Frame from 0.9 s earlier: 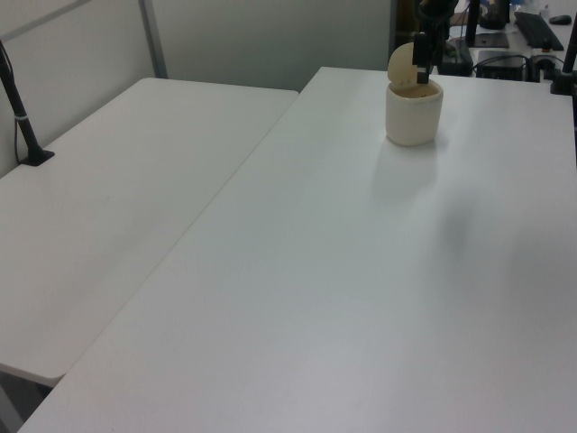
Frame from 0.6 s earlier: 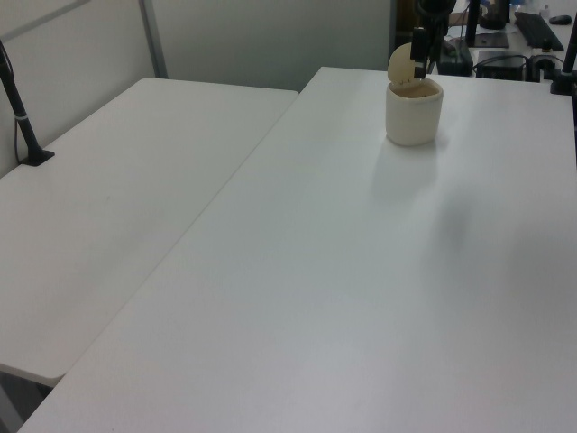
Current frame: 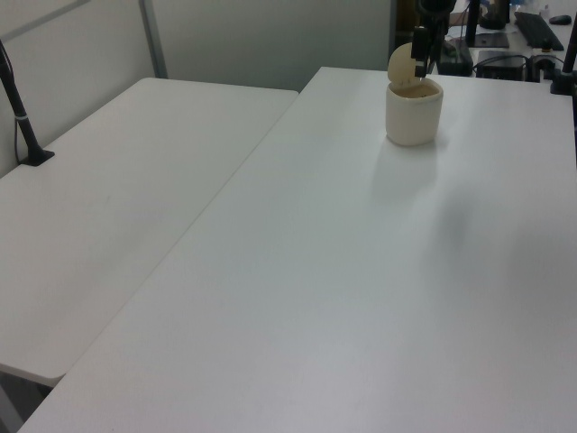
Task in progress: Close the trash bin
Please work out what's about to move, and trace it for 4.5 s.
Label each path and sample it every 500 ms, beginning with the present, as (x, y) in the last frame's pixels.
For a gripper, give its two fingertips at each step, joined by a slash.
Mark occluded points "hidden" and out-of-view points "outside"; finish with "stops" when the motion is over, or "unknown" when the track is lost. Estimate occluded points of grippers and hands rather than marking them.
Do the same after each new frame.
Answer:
cream bin lid: (408, 64) (408, 64) (408, 64) (408, 64) (408, 64) (408, 64) (411, 68) (414, 88) stops
gripper: (435, 61)/(421, 77) (431, 69)/(424, 77) (430, 61)/(419, 65) (416, 34)/(414, 34) (407, 33)/(405, 33) (409, 38)/(407, 39) (413, 61)/(412, 61) (418, 91)/(418, 91) (418, 90)/(418, 90) (430, 66)/(414, 73)

